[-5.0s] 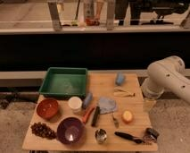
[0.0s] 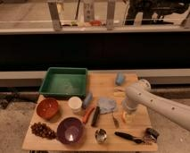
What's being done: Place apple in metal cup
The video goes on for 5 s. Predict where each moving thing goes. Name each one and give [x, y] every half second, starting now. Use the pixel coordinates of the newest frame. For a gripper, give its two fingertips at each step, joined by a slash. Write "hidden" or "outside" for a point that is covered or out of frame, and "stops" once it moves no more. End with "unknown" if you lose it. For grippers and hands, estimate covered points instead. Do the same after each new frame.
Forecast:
red-yellow apple: [127, 116] [126, 117] [124, 117] [122, 117] [120, 117] [118, 117] [116, 118] [115, 118] [113, 118] [111, 118] [109, 118]
robot's right gripper: [128, 121]/[120, 103] [127, 120]/[120, 104] [125, 115]/[122, 108] [124, 111]/[124, 110] [125, 111]/[125, 110] [126, 111]/[125, 109] [124, 111]/[123, 109] [119, 112]/[118, 110] [115, 113]/[114, 112] [112, 116]/[110, 114] [107, 119]/[105, 117]

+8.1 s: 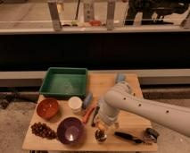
red-yellow apple: [103, 124] [102, 124] [102, 124] [102, 124] [102, 124] [102, 126] [102, 129] [103, 130] [102, 132] [101, 135] [101, 135]
robot's right gripper: [102, 126]/[100, 124] [101, 126]/[100, 124] [101, 126]/[100, 124] [101, 126]/[99, 124] [101, 125]/[99, 124] [101, 127]/[100, 126] [104, 132]/[99, 128] [111, 138]/[93, 125] [112, 139]/[91, 125] [111, 138]/[90, 125] [111, 136]/[90, 124]

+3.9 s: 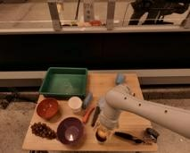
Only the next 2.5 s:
red-yellow apple: [103, 132] [101, 135] stops

